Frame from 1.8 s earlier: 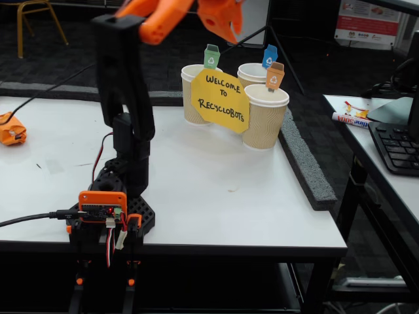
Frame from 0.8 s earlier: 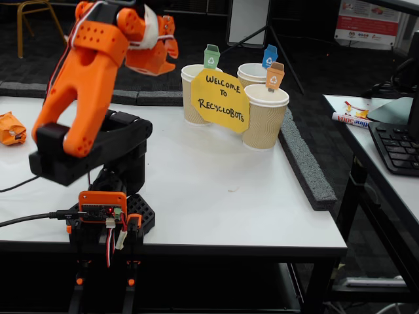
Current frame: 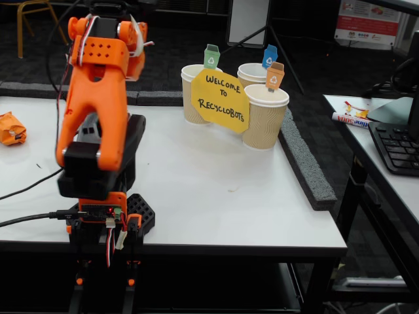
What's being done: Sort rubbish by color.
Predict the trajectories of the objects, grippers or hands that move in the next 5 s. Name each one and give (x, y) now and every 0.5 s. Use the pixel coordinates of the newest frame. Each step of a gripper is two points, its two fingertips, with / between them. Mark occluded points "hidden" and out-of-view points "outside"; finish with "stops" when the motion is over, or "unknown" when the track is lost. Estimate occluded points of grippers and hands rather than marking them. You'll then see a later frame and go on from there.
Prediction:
crumpled orange paper: (10, 129) (10, 129) (10, 129) (10, 129) (10, 129) (10, 129) (10, 129) (10, 129) (23, 111) (45, 83) (66, 54)
orange robot gripper: (136, 75)/(136, 65) (93, 75)/(93, 65) (79, 84)/(77, 73) (65, 93)/(61, 81) (50, 101)/(45, 89) (37, 118)/(29, 103) (24, 134)/(12, 117) (14, 138)/(6, 123) (24, 119)/(20, 105) (46, 91)/(43, 76) (68, 63)/(66, 46)

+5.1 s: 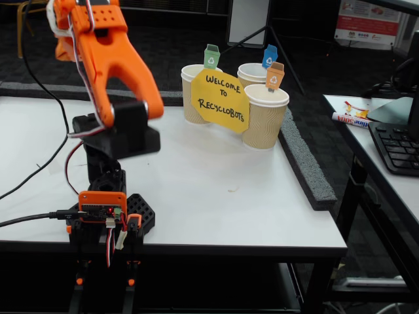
crumpled orange paper: (71, 48) (108, 53) (145, 57) (183, 62) (181, 46) (179, 34) (179, 33) (179, 32) (181, 37) (200, 40) (240, 41)
orange robot gripper: (72, 58)/(71, 41) (107, 62)/(107, 44) (143, 66)/(143, 48) (178, 71)/(179, 52) (175, 56)/(177, 36) (173, 45)/(175, 24) (173, 44)/(176, 23) (173, 43)/(177, 22) (175, 48)/(179, 27) (192, 50)/(197, 29) (232, 52)/(238, 32)

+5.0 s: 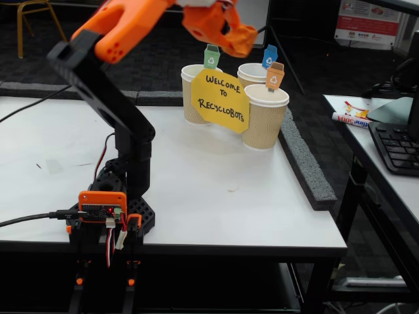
crumpled orange paper: (240, 41) (261, 56) (268, 63) hidden hidden hidden hidden hidden hidden hidden hidden
orange robot gripper: (232, 52)/(238, 32) (254, 66)/(260, 46) (260, 73)/(270, 51) (257, 77)/(276, 49) (245, 63)/(250, 54) (216, 52)/(219, 43) (196, 61)/(199, 52) (165, 58)/(167, 48) (111, 55)/(111, 43) (74, 60)/(74, 47) (57, 67)/(56, 55)

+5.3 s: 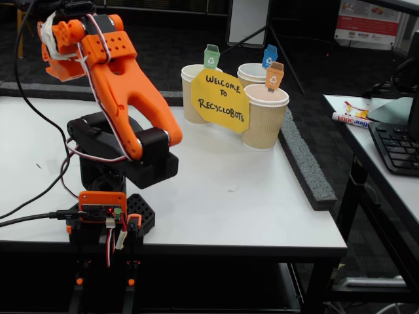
orange robot gripper: (46, 71)/(44, 60) (35, 75)/(33, 65) (62, 75)/(62, 64) (127, 74)/(127, 64) (166, 62)/(167, 52) (185, 39)/(186, 29) (180, 38)/(181, 28) (159, 57)/(161, 47) (144, 94)/(145, 84) (137, 133)/(138, 123) (136, 142)/(137, 133)

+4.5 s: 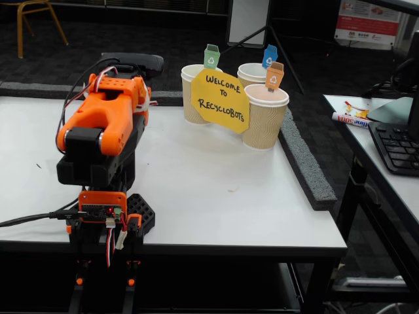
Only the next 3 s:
orange robot gripper: (137, 133)/(138, 123) (136, 142)/(137, 133) (136, 150)/(137, 141) stops

